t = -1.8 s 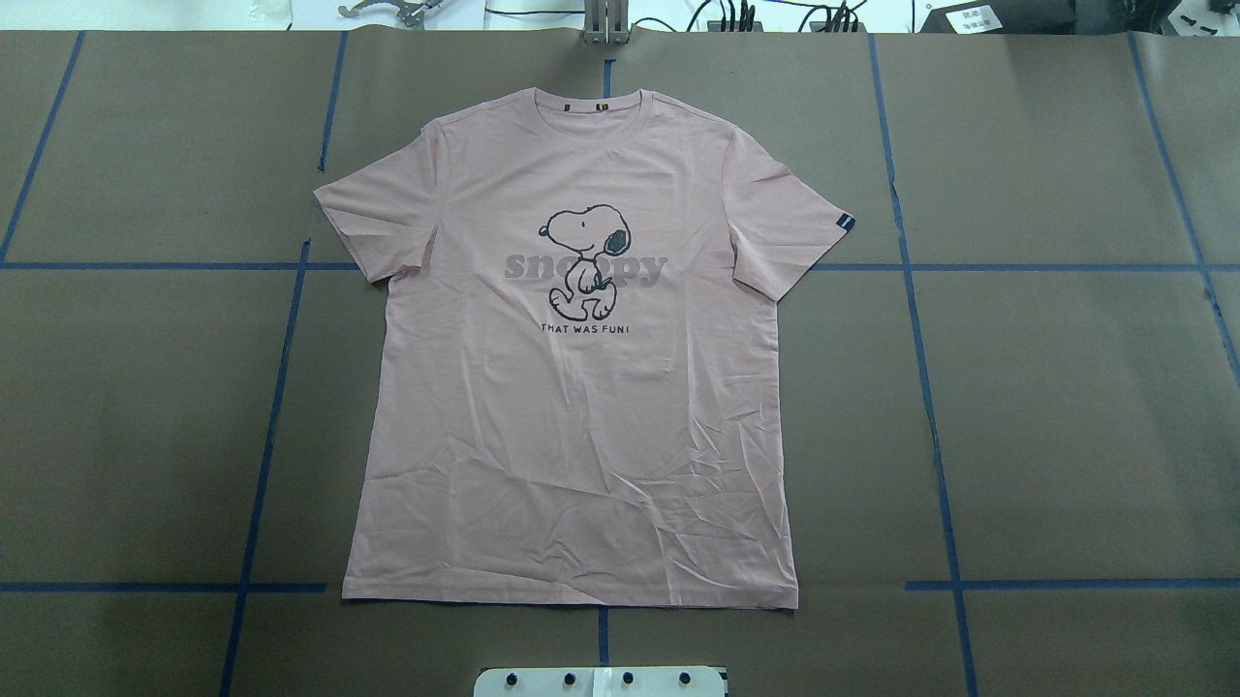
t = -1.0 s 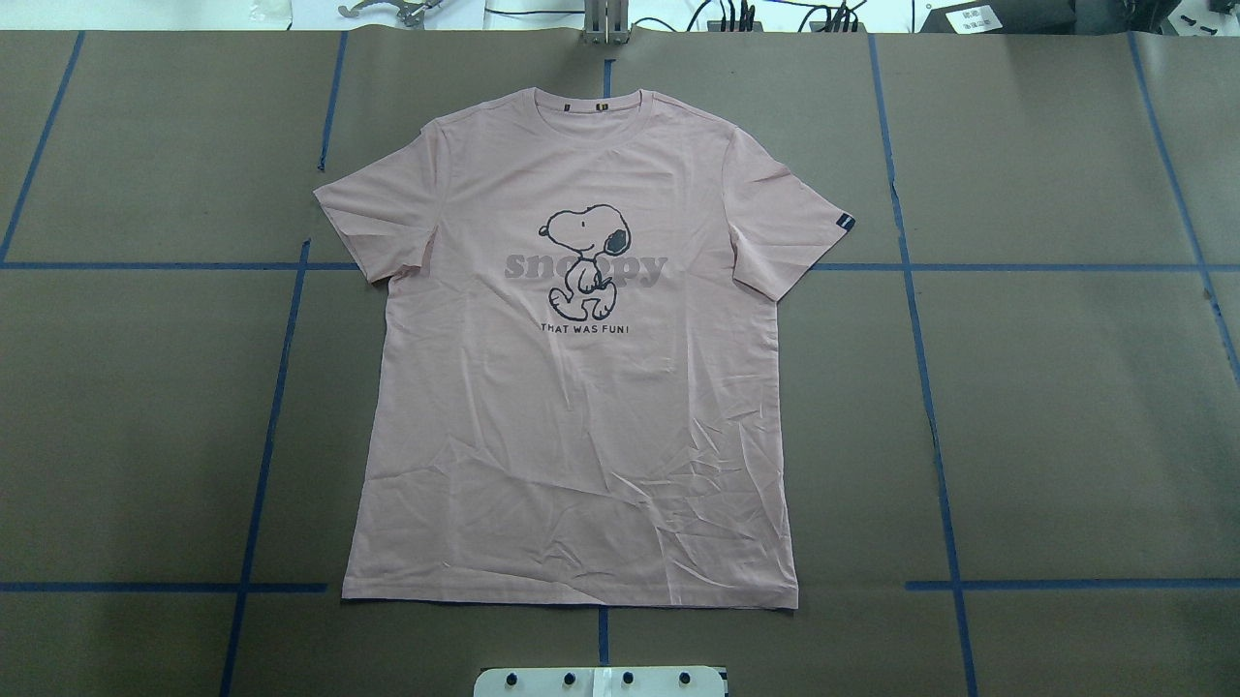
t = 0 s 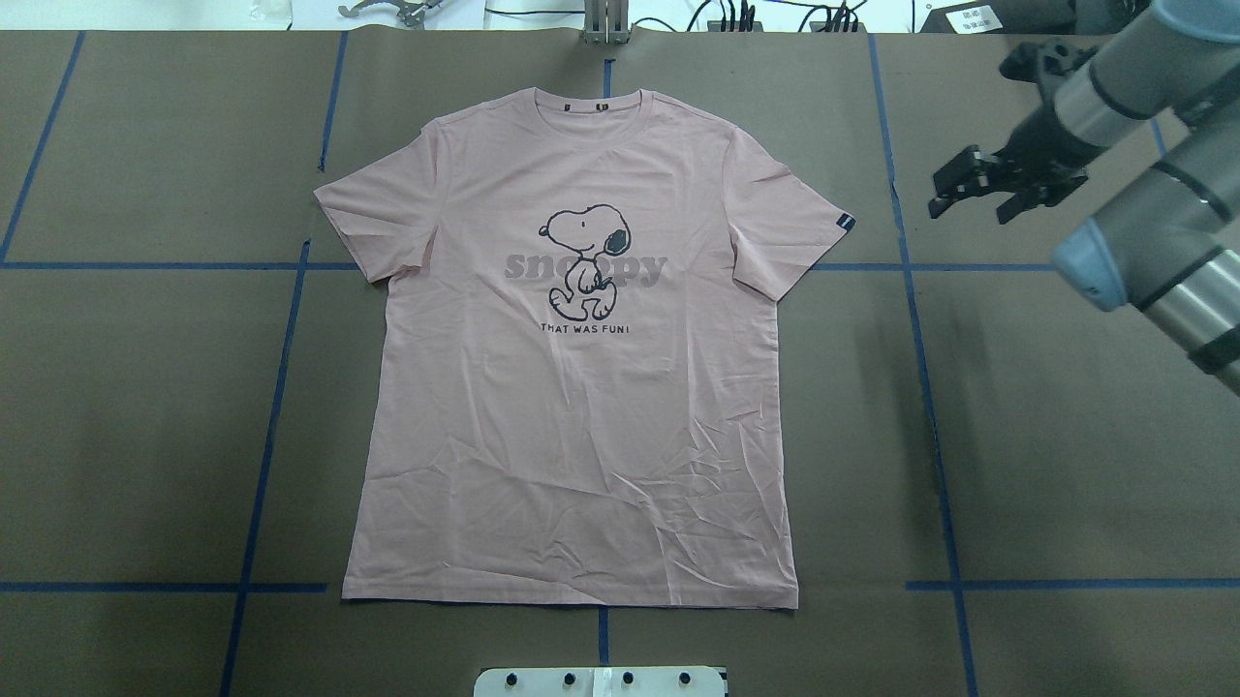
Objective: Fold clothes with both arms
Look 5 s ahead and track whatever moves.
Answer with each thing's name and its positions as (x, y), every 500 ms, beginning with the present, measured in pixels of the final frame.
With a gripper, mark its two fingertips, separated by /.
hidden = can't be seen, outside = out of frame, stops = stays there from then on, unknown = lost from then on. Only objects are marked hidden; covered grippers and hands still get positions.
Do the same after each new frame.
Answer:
robot's left gripper: outside outside outside outside outside outside outside outside (127, 181)/(187, 180) (257, 183)/(317, 181) (301, 200)/(350, 197)
robot's right gripper: (937, 214)/(1000, 219) (826, 200)/(882, 213) (819, 206)/(868, 218) (825, 215)/(862, 224) (834, 215)/(835, 216) (748, 207)/(749, 208) (699, 198)/(704, 199) (661, 171)/(705, 187) (642, 172)/(704, 202) (672, 212)/(735, 247) (678, 215)/(740, 251)

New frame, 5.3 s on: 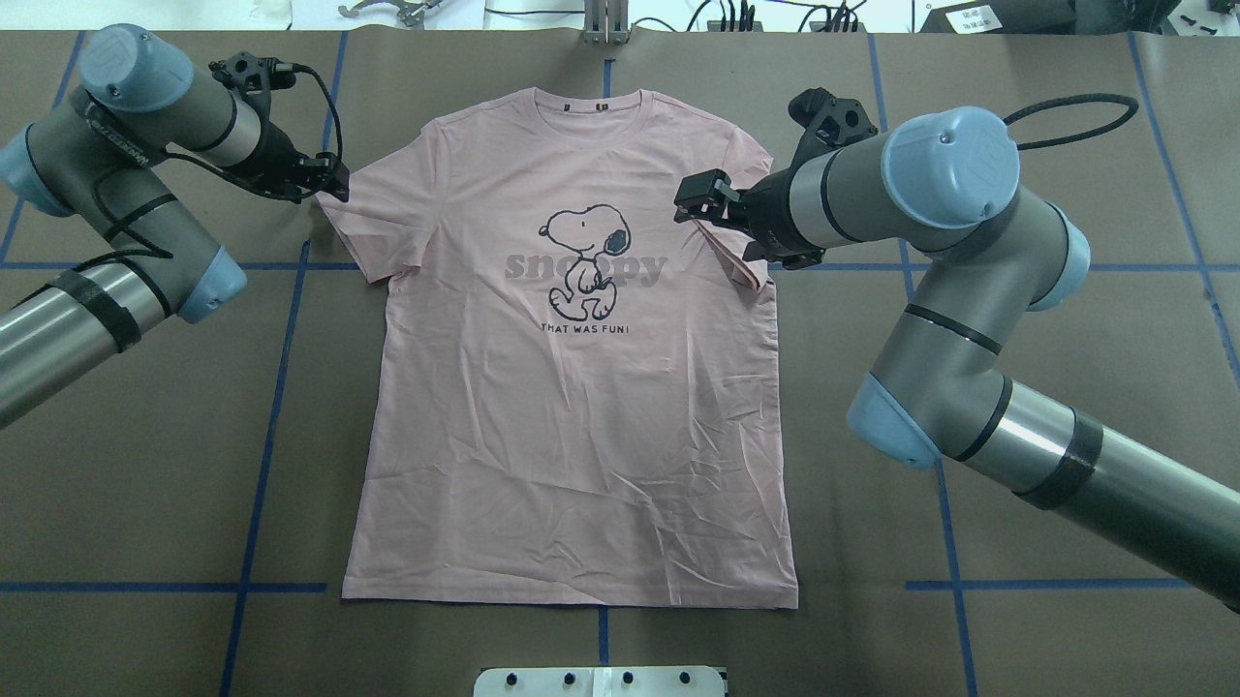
robot's left gripper: (306, 200)/(349, 199) (327, 201)/(334, 201) (351, 182)/(352, 182) (437, 184)/(438, 184) (484, 181)/(484, 181) (480, 182)/(492, 179) (418, 201)/(478, 180) (400, 251)/(460, 227) (377, 279)/(437, 255) stops
robot's right gripper: (680, 215)/(743, 251) (681, 216)/(743, 251) (680, 214)/(743, 250) (681, 213)/(743, 249) (682, 214)/(744, 250) (684, 216)/(747, 252) (689, 262)/(750, 299) (700, 422)/(759, 458) (731, 534)/(782, 569) (752, 573)/(802, 611) (765, 581)/(810, 614)

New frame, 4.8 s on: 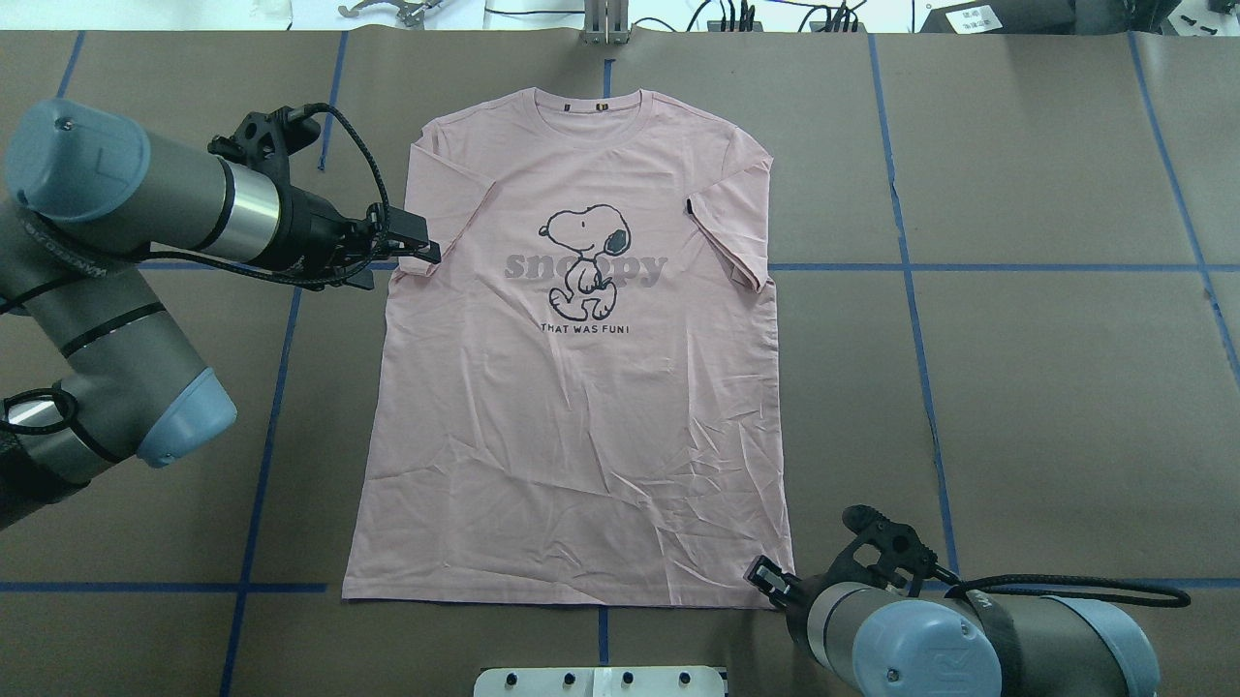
robot's left gripper: (377, 279)/(438, 255) (377, 278)/(437, 254) (375, 278)/(436, 253) (375, 279)/(436, 254) (401, 323)/(462, 290) (390, 484)/(455, 453) (373, 574)/(439, 539) (348, 588)/(404, 556) (342, 590)/(397, 558) (341, 590)/(392, 560) (338, 594)/(380, 569)
robot's right gripper: (761, 578)/(808, 613) (765, 585)/(810, 618) (768, 590)/(809, 619) (786, 599)/(793, 604) (785, 588)/(785, 588) stops

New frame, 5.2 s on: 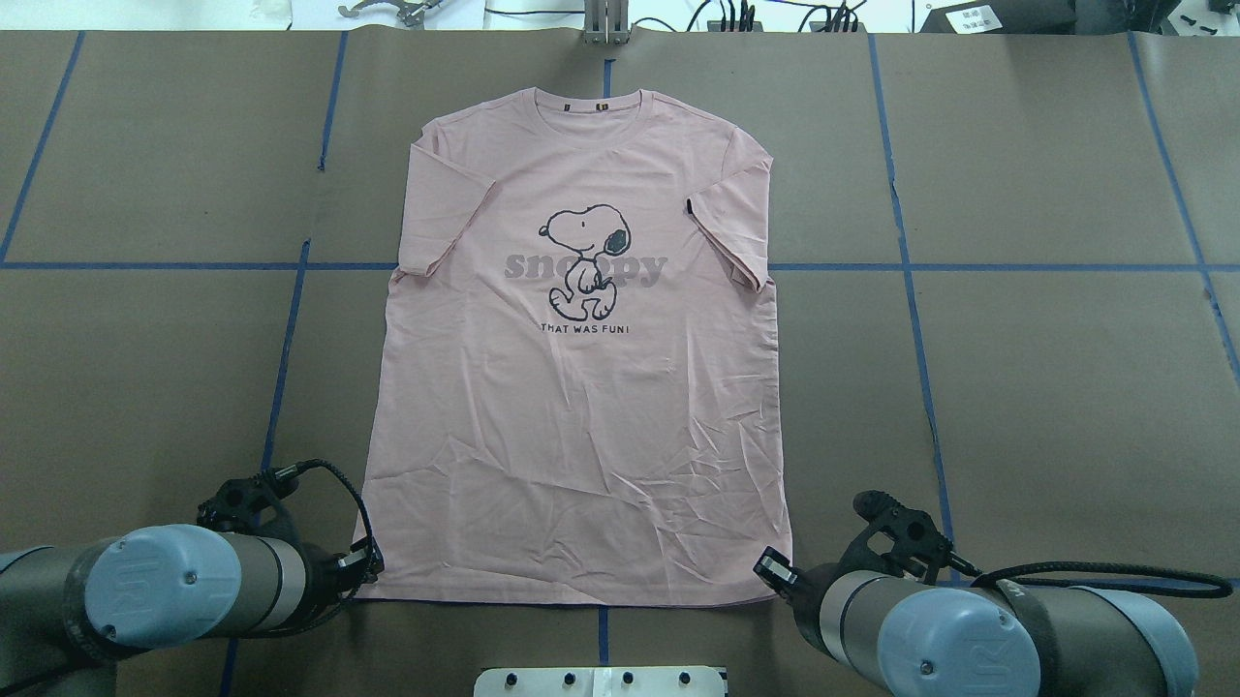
pink Snoopy t-shirt: (579, 354) (580, 355) (585, 363) (593, 365) (592, 326) (590, 287) (583, 250) (582, 242) stops
robot's left gripper: (337, 595)/(379, 571) (352, 589)/(365, 582) (368, 603)/(368, 602) (376, 621)/(377, 620) (390, 478)/(391, 478) (393, 291)/(393, 291) (383, 183)/(384, 182) (398, 161)/(399, 161) stops
robot's right gripper: (783, 586)/(784, 586) (783, 586)/(784, 586) (796, 586)/(796, 586) (837, 590)/(837, 591) (790, 459)/(791, 460) (776, 272)/(777, 273) (770, 178)/(770, 179) (752, 163)/(752, 163) (754, 162)/(755, 163) (759, 149)/(761, 150) (765, 145)/(766, 145)

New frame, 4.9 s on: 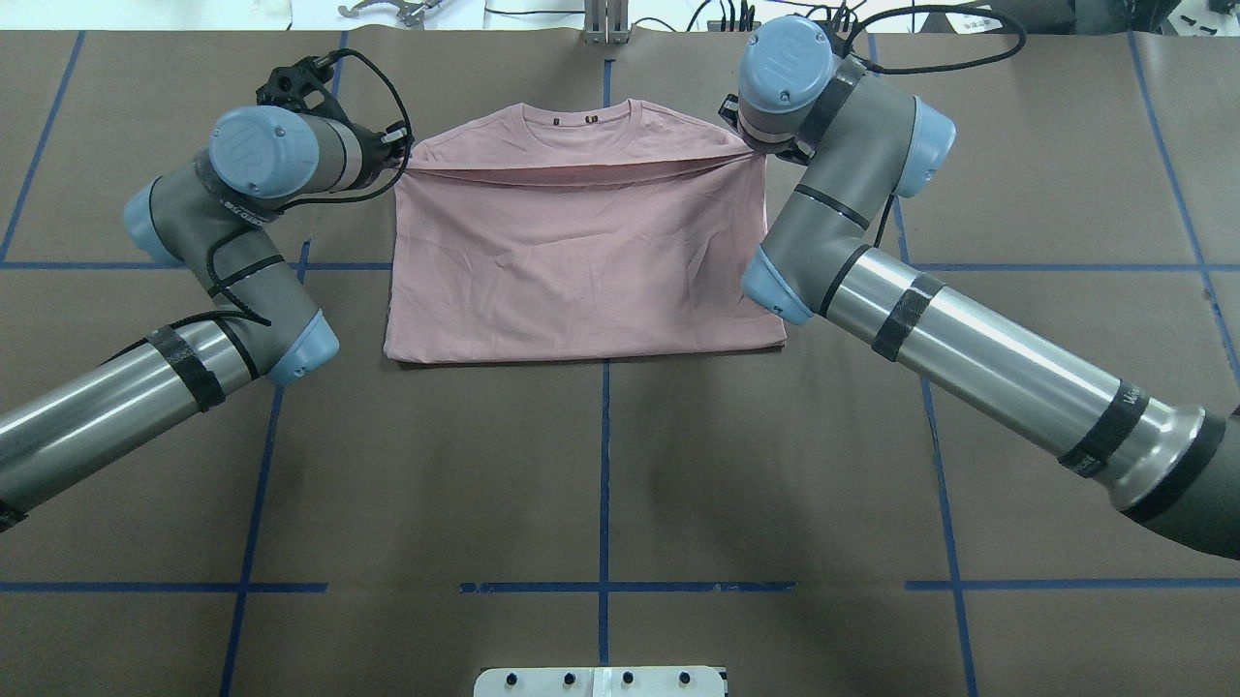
pink Snoopy t-shirt: (583, 236) (585, 234) (585, 234) (585, 234) (585, 234) (585, 234) (585, 234) (588, 238) (602, 262) (616, 285) (651, 349)
robot's left gripper: (395, 161)/(395, 160) (395, 161)/(396, 160) (388, 163)/(411, 148) (377, 180)/(426, 146) (380, 183)/(426, 147) (380, 184)/(425, 148) (380, 184)/(425, 148) (381, 184)/(427, 148) (383, 183)/(428, 147) (387, 180)/(432, 143) (405, 183)/(451, 147)
robot's right gripper: (763, 146)/(764, 147) (765, 141)/(769, 144) (741, 129)/(775, 150) (730, 203)/(790, 238) (754, 316)/(810, 350) (755, 315)/(800, 345) (756, 312)/(799, 341) (761, 318)/(797, 342) (775, 334)/(776, 334) (794, 415)/(794, 416) (811, 589)/(812, 590)

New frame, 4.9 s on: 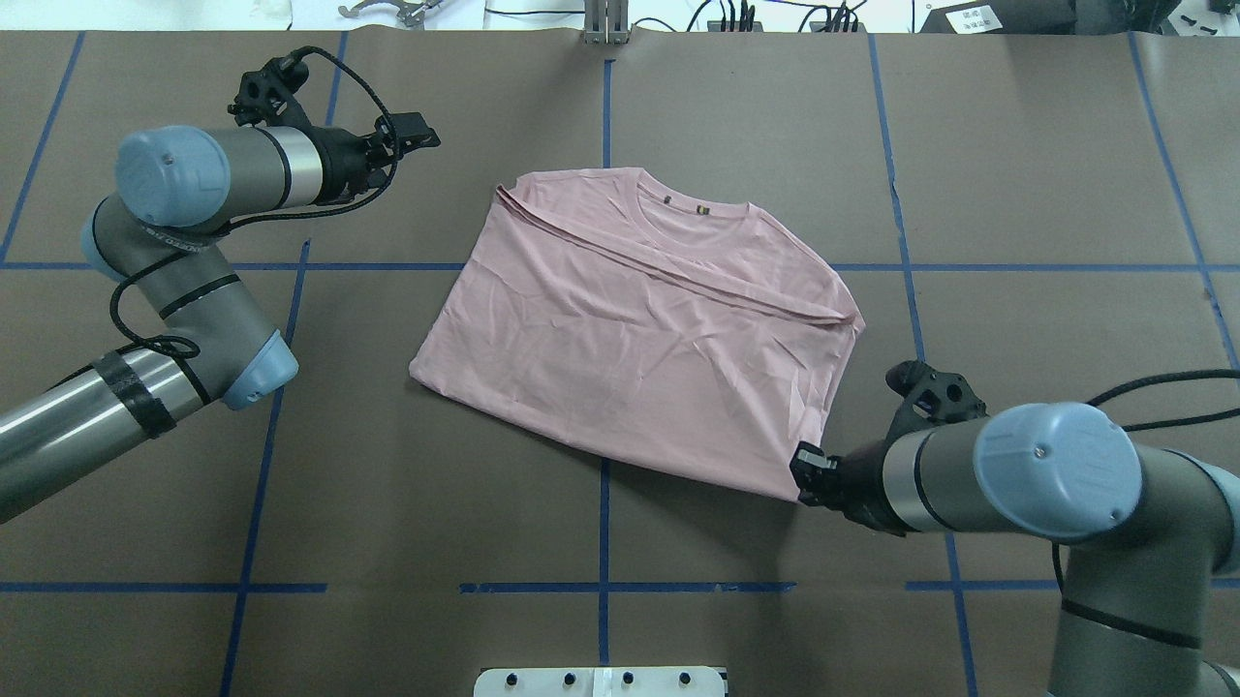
pink Snoopy t-shirt: (643, 329) (686, 436) (690, 445) (690, 445) (690, 445) (690, 445) (690, 445) (683, 442) (654, 409) (616, 354) (593, 321)
robot's left gripper: (399, 179)/(444, 142) (452, 215)/(498, 176) (448, 327)/(502, 286) (431, 422)/(485, 387) (430, 445)/(477, 417) (440, 434)/(470, 416) (447, 426)/(462, 417) (444, 407)/(444, 406) (440, 301)/(440, 300) (468, 167)/(469, 166) (449, 129)/(454, 126)
robot's right gripper: (809, 553)/(811, 554) (787, 672)/(824, 692) (771, 475)/(838, 530) (805, 371)/(871, 420) (807, 358)/(874, 403) (809, 358)/(875, 403) (810, 358)/(876, 403) (811, 359)/(877, 403) (813, 357)/(878, 401) (797, 349)/(863, 394) (776, 340)/(841, 384)

